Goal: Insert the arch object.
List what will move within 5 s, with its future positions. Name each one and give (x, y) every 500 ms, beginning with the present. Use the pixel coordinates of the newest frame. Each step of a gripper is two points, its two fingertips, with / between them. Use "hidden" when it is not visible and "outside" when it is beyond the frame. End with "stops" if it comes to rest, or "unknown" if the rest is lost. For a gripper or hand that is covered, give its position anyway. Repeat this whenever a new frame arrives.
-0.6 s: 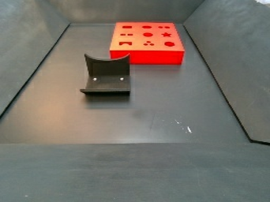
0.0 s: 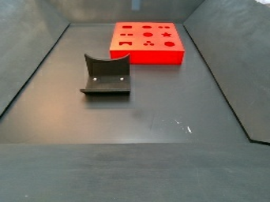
blue arch peg: (136, 1) (129, 8) (122, 15) (119, 25) (118, 26) (118, 25) (120, 25) (124, 25) (125, 24) (125, 25) (127, 28)
robot gripper: outside outside (127, 12)/(119, 10) (122, 22)/(116, 20) (120, 24)/(116, 21) (119, 23)/(118, 20) (120, 23)/(120, 19) (123, 22)/(124, 19) (124, 22)/(125, 19) (125, 23)/(126, 20) (127, 26)/(127, 23)

